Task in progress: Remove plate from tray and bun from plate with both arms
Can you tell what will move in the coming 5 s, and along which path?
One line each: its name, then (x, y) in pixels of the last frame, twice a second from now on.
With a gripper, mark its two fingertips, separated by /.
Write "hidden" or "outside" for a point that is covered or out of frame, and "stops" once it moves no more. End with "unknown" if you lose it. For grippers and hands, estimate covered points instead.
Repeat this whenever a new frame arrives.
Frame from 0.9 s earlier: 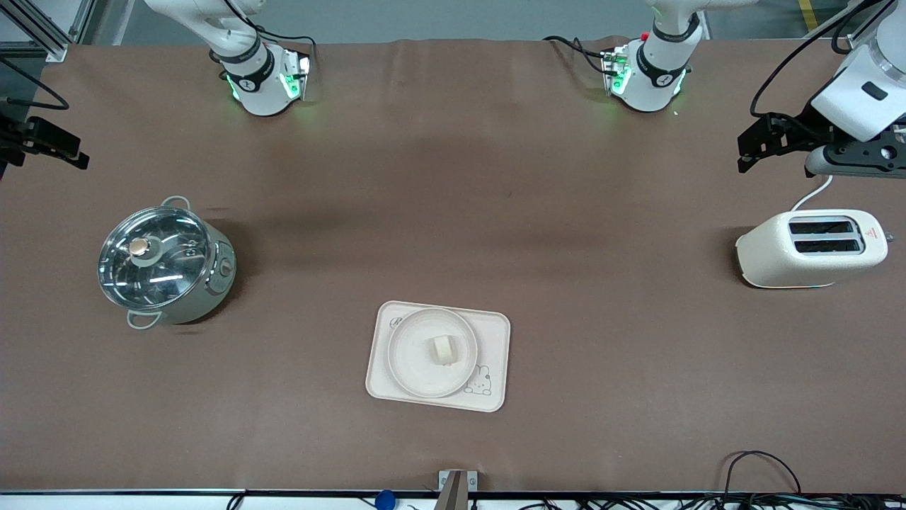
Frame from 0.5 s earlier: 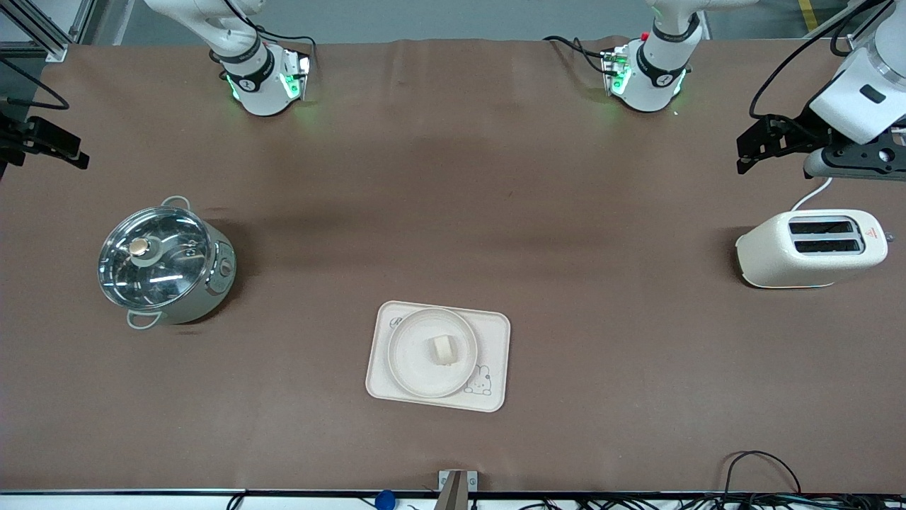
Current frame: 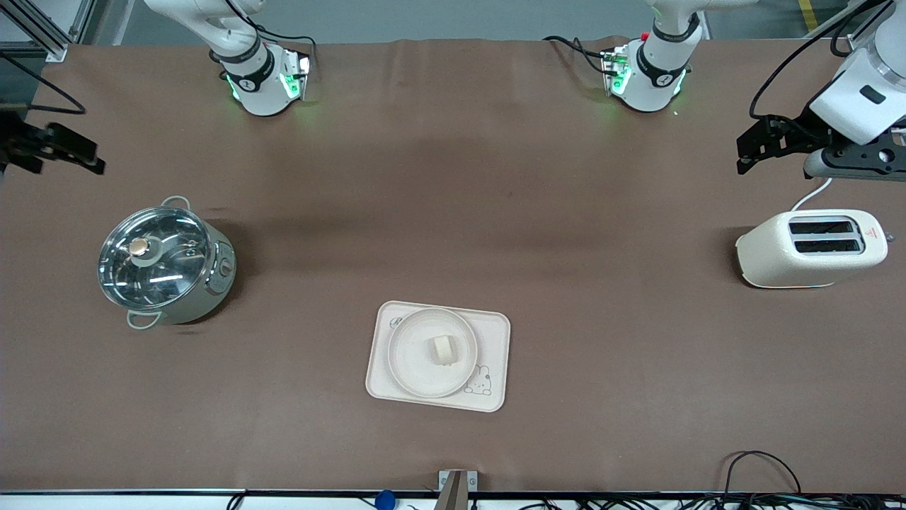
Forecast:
round cream plate: (432, 353) (432, 353) (432, 353) (432, 353) (432, 353) (435, 347) (443, 335) (451, 322) (454, 293) (454, 256) (454, 248)
small white bun: (443, 350) (443, 350) (443, 350) (443, 350) (443, 350) (447, 344) (454, 332) (462, 319) (464, 290) (464, 253) (464, 245)
robot's left gripper: (741, 170)/(802, 174) (740, 175)/(801, 179) (745, 176)/(807, 180) (745, 178)/(806, 182) (742, 181)/(802, 185) (746, 185)/(808, 188) (739, 197)/(798, 200) (736, 198)/(795, 201) (718, 213)/(774, 215) (647, 232)/(698, 228) (581, 250)/(625, 239)
robot's right gripper: (42, 167)/(100, 168) (184, 232)/(229, 231) (307, 281)/(342, 284) (353, 319)/(386, 325) (375, 336)/(401, 339) (389, 342)/(400, 343) (393, 348)/(394, 348) (412, 324)/(413, 324) (417, 266)/(419, 266) (415, 245)/(418, 245) (395, 244)/(422, 245)

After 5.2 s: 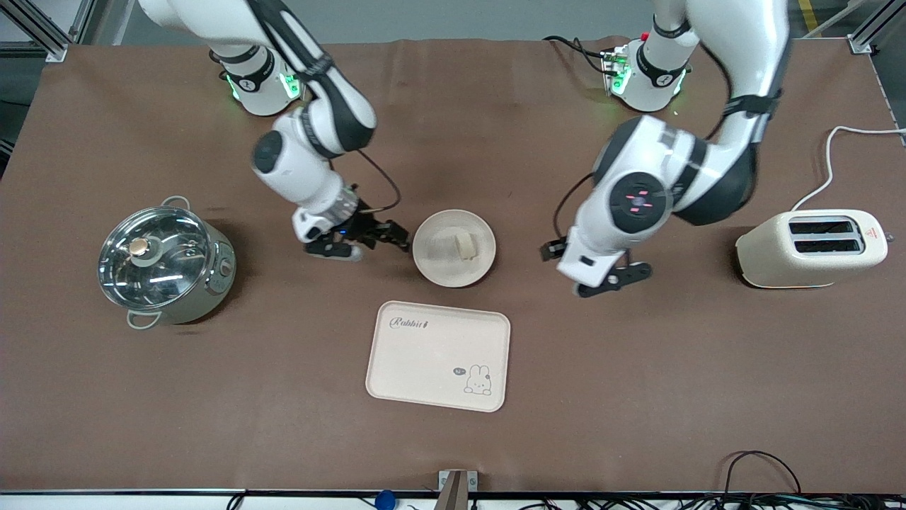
small white bun: (464, 245) (464, 245) hidden hidden hidden (607, 293) (629, 300) (634, 306) stops
robot's left gripper: (552, 254)/(595, 240) (472, 266)/(509, 252) (448, 254)/(478, 242) (452, 247)/(470, 240) (465, 262)/(476, 257) (580, 299)/(590, 291) (621, 307)/(630, 297) (627, 320)/(645, 299) (654, 327)/(685, 299) (720, 267)/(773, 254) (739, 190)/(800, 186)
robot's right gripper: (374, 246)/(406, 249) (247, 248)/(279, 251) (126, 216)/(172, 215) (29, 174)/(86, 175) (24, 165)/(85, 164) (20, 164)/(84, 162) (23, 165)/(86, 163) (23, 164)/(87, 161) (25, 163)/(88, 161) (15, 155)/(77, 156) (19, 153)/(79, 155)

